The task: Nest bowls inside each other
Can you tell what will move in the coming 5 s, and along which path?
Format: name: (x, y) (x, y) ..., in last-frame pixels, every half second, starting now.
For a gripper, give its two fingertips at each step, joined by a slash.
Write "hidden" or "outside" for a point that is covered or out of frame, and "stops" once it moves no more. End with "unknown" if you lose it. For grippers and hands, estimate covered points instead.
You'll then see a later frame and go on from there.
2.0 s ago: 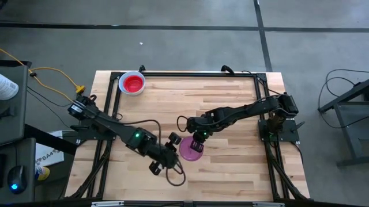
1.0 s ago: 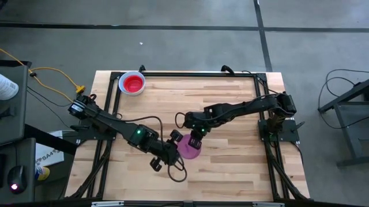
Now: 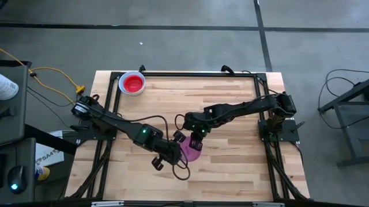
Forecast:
translucent purple bowl: (189, 149) (189, 151) (188, 152) (186, 154) (182, 151) (175, 136) (165, 120) (147, 96) (137, 83) (135, 82) (134, 82)
robot's left gripper: (180, 152)/(178, 155) (179, 155)/(179, 155) (178, 156)/(178, 156) (176, 159)/(176, 159) (175, 161)/(175, 161) (170, 153)/(170, 153) (164, 131)/(164, 131) (150, 105)/(150, 105) (140, 86)/(140, 86) (139, 84)/(139, 84) (138, 89)/(138, 89)
robot's right gripper: (191, 140)/(191, 140) (190, 143)/(190, 143) (189, 145)/(189, 144) (188, 151)/(189, 147) (188, 150)/(189, 146) (193, 150)/(193, 146) (204, 168)/(204, 163) (210, 172)/(211, 166) (211, 174)/(212, 168) (213, 177)/(214, 172) (214, 179)/(215, 174)

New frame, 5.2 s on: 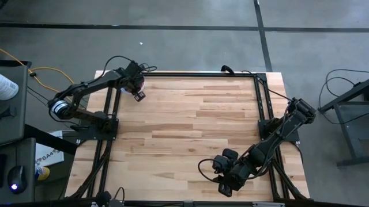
robot's left gripper: (137, 89)/(138, 90) (135, 87)/(137, 88) (148, 102)/(149, 104) (157, 119)/(157, 121) (155, 127)/(155, 130) stops
robot's right gripper: (214, 179)/(215, 174) (214, 179)/(215, 173) (210, 171)/(211, 166) (204, 158)/(206, 153) (205, 155)/(207, 150) (218, 154)/(220, 149) (225, 153)/(225, 148) (229, 158)/(228, 153) (231, 156)/(229, 151) (234, 155)/(232, 150) (237, 156)/(235, 152)

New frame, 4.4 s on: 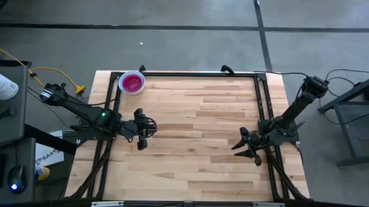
robot's left gripper: (157, 128)/(157, 130) (157, 128)/(157, 130) (157, 128)/(157, 130) (158, 128)/(158, 130) (158, 128)/(159, 130) (159, 128)/(159, 130) (159, 128)/(159, 130) (156, 129)/(156, 131) (152, 136)/(152, 138) (147, 145)/(146, 148) (145, 144)/(144, 146)
robot's right gripper: (234, 155)/(231, 150) (236, 155)/(233, 150) (245, 164)/(241, 160) (247, 163)/(243, 159) (253, 166)/(248, 162) stops

